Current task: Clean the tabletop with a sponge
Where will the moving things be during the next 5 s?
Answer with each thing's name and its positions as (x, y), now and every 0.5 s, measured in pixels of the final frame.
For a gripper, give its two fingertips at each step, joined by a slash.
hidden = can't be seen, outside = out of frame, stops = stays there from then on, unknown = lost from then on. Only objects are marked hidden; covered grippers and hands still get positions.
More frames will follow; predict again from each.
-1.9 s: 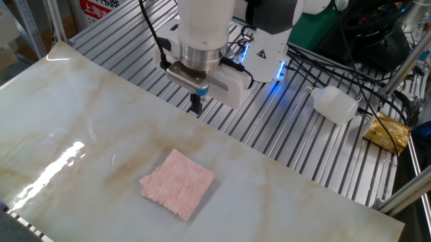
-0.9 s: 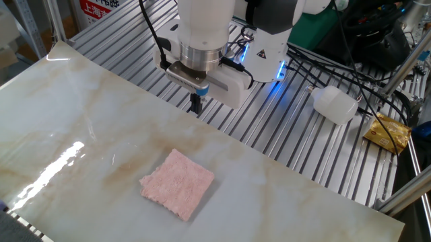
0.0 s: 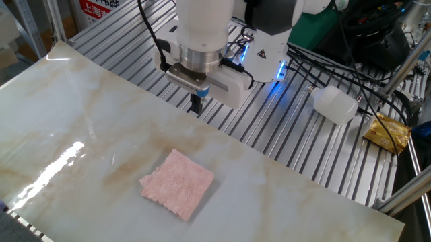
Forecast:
gripper: (196, 111)/(196, 111) (196, 115)/(196, 115) (195, 123)/(195, 123) (193, 134)/(193, 134) (193, 135)/(193, 135) (193, 135)/(193, 135) (193, 133)/(193, 133) (193, 136)/(193, 136) (189, 151)/(189, 151) (182, 163)/(182, 163) (181, 175)/(181, 175)

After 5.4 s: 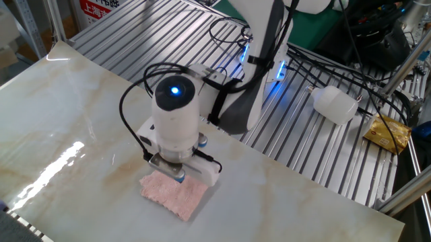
gripper: (179, 180)/(179, 180) (179, 182)/(179, 182) (179, 182)/(179, 182) (177, 182)/(177, 182) (178, 181)/(178, 181) (179, 182)/(179, 182) (179, 182)/(179, 182) (179, 182)/(179, 182) (179, 182)/(179, 182) (166, 175)/(192, 189) (166, 175)/(192, 190)

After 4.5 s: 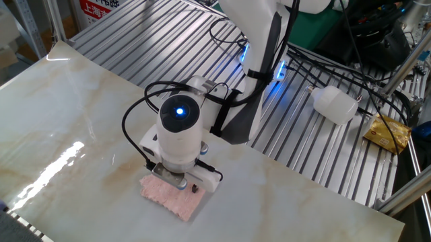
pink cleaning cloth: (177, 184) (177, 184) (176, 184) (176, 184) (176, 184) (175, 184) (175, 184) (175, 184) (175, 184) (168, 179) (159, 172)
gripper: (166, 175)/(192, 189) (166, 175)/(192, 190) (166, 176)/(192, 190) (166, 176)/(192, 190) (166, 176)/(192, 190) (166, 176)/(192, 190) (166, 176)/(192, 190) (166, 176)/(192, 190) (168, 178)/(190, 189) (176, 179)/(177, 180) (166, 172)/(167, 172)

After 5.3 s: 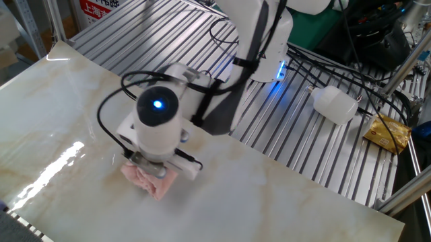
pink cleaning cloth: (154, 168) (141, 155) (130, 148) (128, 147) (129, 149) (136, 157) (140, 162) (141, 163) (139, 163) (134, 158) (130, 153)
gripper: (157, 165)/(159, 166) (141, 152)/(143, 153) (131, 144)/(133, 145) (132, 150)/(133, 150) (131, 152)/(132, 153) (137, 159)/(138, 160) (146, 164)/(147, 164) (145, 162)/(146, 163) (141, 164)/(143, 165) (139, 163)/(140, 164) (130, 153)/(132, 154)

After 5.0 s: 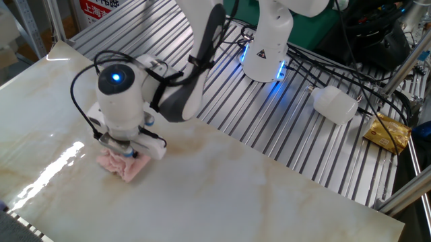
pink cleaning cloth: (130, 153) (126, 142) (128, 141) (141, 145) (141, 147) (140, 150) (140, 153) (134, 151) (133, 152) (140, 157) (152, 166)
gripper: (131, 154)/(132, 155) (127, 143)/(128, 144) (128, 142)/(130, 142) (141, 145)/(143, 145) (151, 151)/(152, 152) (149, 156)/(150, 157) (142, 154)/(143, 155) (136, 154)/(137, 154) (134, 154)/(135, 154) (138, 158)/(139, 159) (154, 168)/(155, 169)

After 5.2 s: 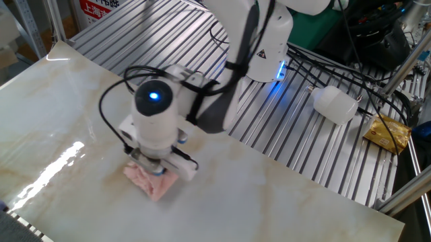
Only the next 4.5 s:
pink cleaning cloth: (156, 169) (172, 167) (164, 157) (153, 147) (141, 144) (129, 141) (124, 141) (127, 145) (137, 150) (147, 152)
gripper: (161, 170)/(162, 170) (176, 167)/(177, 167) (166, 155)/(167, 155) (156, 147)/(158, 148) (143, 142)/(145, 143) (131, 138)/(132, 139) (126, 139)/(127, 140) (127, 140)/(129, 141) (139, 148)/(140, 149) (151, 149)/(153, 149)

